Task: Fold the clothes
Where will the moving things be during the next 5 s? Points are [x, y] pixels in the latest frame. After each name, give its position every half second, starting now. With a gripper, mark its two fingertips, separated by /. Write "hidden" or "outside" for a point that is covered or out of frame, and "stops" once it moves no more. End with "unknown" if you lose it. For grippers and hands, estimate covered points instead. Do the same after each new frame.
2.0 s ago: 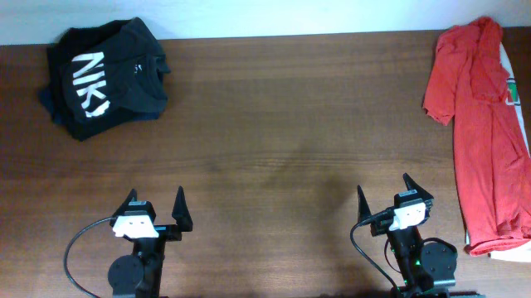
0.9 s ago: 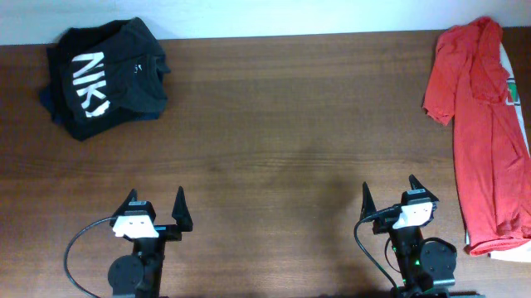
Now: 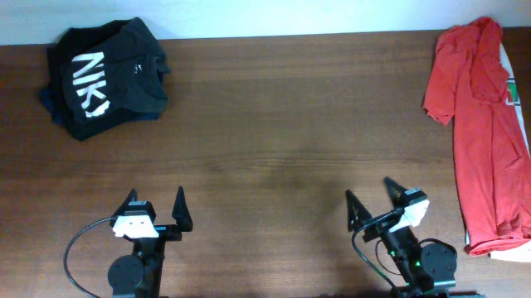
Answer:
red soccer t-shirt: [486, 139] [486, 139] [486, 139] [486, 139] [486, 139] [488, 139] [428, 106] [283, 112] [253, 146] stops
robot's left gripper: [136, 192]/[180, 189] [136, 192]/[180, 189] [136, 192]/[180, 189] [136, 192]/[180, 189] [136, 192]/[180, 189] [136, 192]/[180, 189] [136, 192]/[180, 189] [136, 192]/[180, 189] [136, 192]/[180, 189] [136, 192]/[180, 189] [164, 187]/[205, 199]
robot's right gripper: [351, 190]/[387, 179] [348, 194]/[369, 180] [384, 90]/[430, 94] [431, 101]/[470, 110] [417, 99]/[448, 102] [436, 100]/[437, 100] outside [213, 72]/[213, 72] [194, 126]/[197, 124] [276, 113]/[317, 105] [319, 120]/[363, 121]

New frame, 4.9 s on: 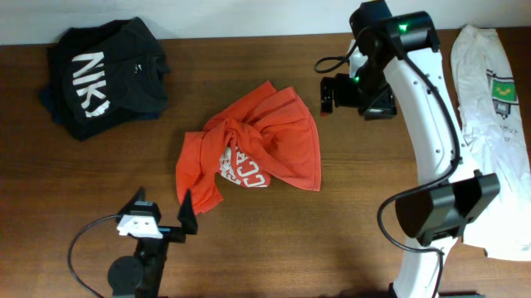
red soccer t-shirt: [253, 146] [253, 146] [253, 146] [253, 146] [253, 146] [253, 146] [253, 146] [253, 146] [264, 145] [261, 169] [277, 167]
robot's left gripper: [143, 190]/[187, 191] [166, 183]/[212, 205] [181, 190]/[224, 194] [198, 198]/[227, 198] [213, 202]/[215, 202] [213, 201]/[213, 201] [213, 201]/[213, 201] [213, 201]/[213, 201] [211, 204]/[211, 204] [147, 183]/[147, 183] [96, 125]/[96, 125]
robot's right gripper: [323, 114]/[365, 118] [360, 152]/[413, 156] [358, 124]/[410, 129] [394, 124]/[444, 137] [390, 122]/[439, 135] [344, 170]/[371, 177] [308, 184]/[332, 184] [310, 183]/[324, 183] [329, 169]/[329, 169] [441, 112]/[441, 112] [481, 93]/[481, 93]

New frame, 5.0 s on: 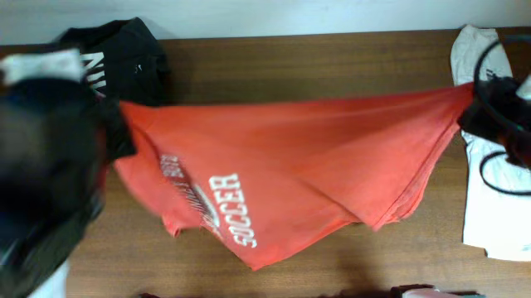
red soccer t-shirt: [280, 165] [214, 190] [257, 187] [274, 161] [274, 161] [274, 161] [274, 161] [275, 157] [277, 153] stops
robot's left gripper: [104, 117]/[104, 117] [26, 199]/[26, 199] [58, 168]/[58, 168] [129, 41]/[158, 38] [106, 78]/[167, 72] [160, 209]/[207, 205] [212, 251]/[244, 251] [220, 252]/[220, 252] [241, 188]/[241, 188] [224, 140]/[252, 145] [243, 206]/[267, 211]
robot's right gripper: [478, 90]/[478, 90] [506, 127]/[506, 128] [517, 120]/[517, 120] [415, 40]/[455, 56] [437, 66]/[484, 90] [412, 150]/[459, 169] [403, 154]/[448, 172] [402, 154]/[446, 172] [402, 153]/[446, 171] [396, 160]/[439, 177] [394, 163]/[436, 180]

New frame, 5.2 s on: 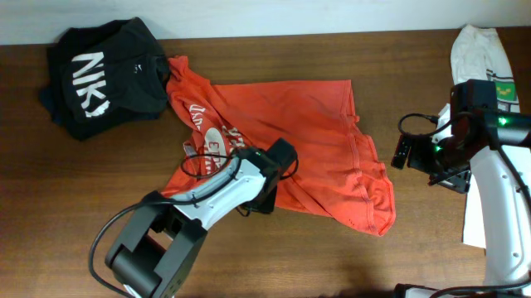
red soccer t-shirt: [278, 151] [278, 151] [277, 152] [272, 157] [270, 161] [270, 161] [270, 161] [270, 161] [270, 161] [282, 160] [296, 158]
robot's left gripper: [238, 200]/[259, 204] [238, 198]/[238, 198] [194, 214]/[194, 214] [175, 207]/[176, 207] [169, 205]/[180, 205] [168, 204]/[181, 204] [169, 202]/[184, 201] stops
robot's right gripper: [394, 163]/[436, 180] [393, 163]/[435, 180] [378, 189]/[416, 207] [359, 216]/[381, 228] [365, 223]/[384, 233] [376, 232]/[380, 234] [364, 210]/[392, 220] [355, 218]/[371, 222] [355, 210]/[376, 214] [359, 214]/[364, 215] [366, 209]/[367, 209]

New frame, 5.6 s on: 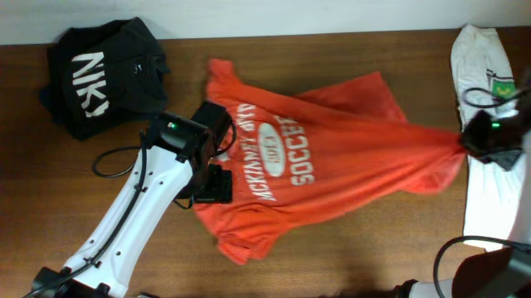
red soccer t-shirt: [314, 156] [321, 159] [329, 161] [335, 162] [334, 157] [329, 153] [326, 158] [332, 157] [334, 159] [320, 172] [320, 172]
robot's left gripper: [173, 202]/[220, 201] [213, 230]/[251, 226] [228, 239]/[257, 231] [230, 239]/[245, 234] [226, 235]/[226, 235] [174, 191]/[174, 191] [100, 156]/[100, 156] [20, 78]/[20, 78] [180, 18]/[221, 17] [170, 69]/[223, 73] [167, 149]/[223, 152]
robot's right gripper: [464, 150]/[464, 150] [464, 149]/[465, 150] [464, 150]/[464, 150] [464, 150]/[464, 150] [464, 150]/[464, 150] [480, 125]/[480, 125] outside outside [479, 31]/[502, 59] [476, 59]/[514, 89] [446, 120]/[495, 141]

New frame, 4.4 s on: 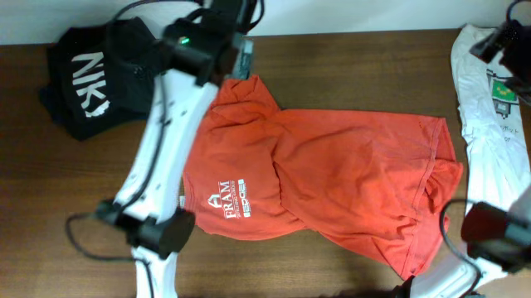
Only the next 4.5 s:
red soccer t-shirt: [320, 172] [320, 172] [320, 172] [320, 172] [331, 169] [339, 167] [337, 168] [341, 164] [350, 158] [350, 158]
robot's left gripper: [184, 56]/[233, 63] [169, 114]/[227, 116] [193, 231]/[230, 230] [207, 235]/[238, 229] [221, 216]/[221, 216] [204, 132]/[242, 125] [233, 186]/[268, 183] [267, 161]/[267, 161] [256, 140]/[291, 137] [251, 154]/[274, 151]
robot's right gripper: [472, 53]/[506, 84] [454, 100]/[503, 122] [421, 142]/[464, 163] stops

